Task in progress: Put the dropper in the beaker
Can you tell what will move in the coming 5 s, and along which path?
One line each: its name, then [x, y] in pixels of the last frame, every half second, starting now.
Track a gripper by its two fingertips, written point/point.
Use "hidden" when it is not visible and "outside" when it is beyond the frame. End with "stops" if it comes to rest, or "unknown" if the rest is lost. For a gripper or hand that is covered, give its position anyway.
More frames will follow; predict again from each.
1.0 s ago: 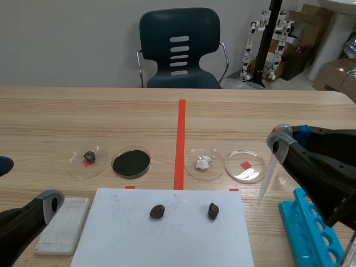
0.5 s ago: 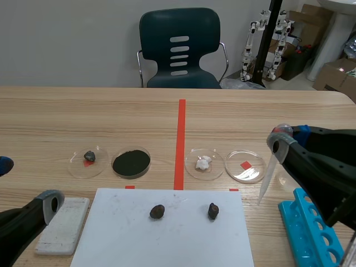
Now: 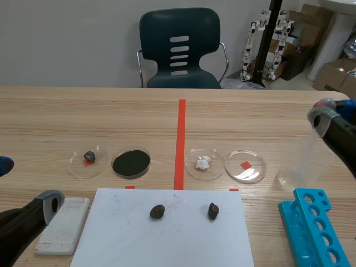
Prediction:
clear plastic dropper with red band: [313, 135] hidden [333, 107] [316, 117] [300, 146] [291, 151] [294, 148] [295, 147] [292, 154] stops
robot's right gripper: [319, 109]/[320, 108] outside [346, 74]/[348, 73] [325, 93]/[327, 92] [302, 127]/[304, 126] [293, 131]/[295, 130] [281, 139]/[314, 125] [276, 142]/[327, 121] [279, 144]/[333, 122] stops

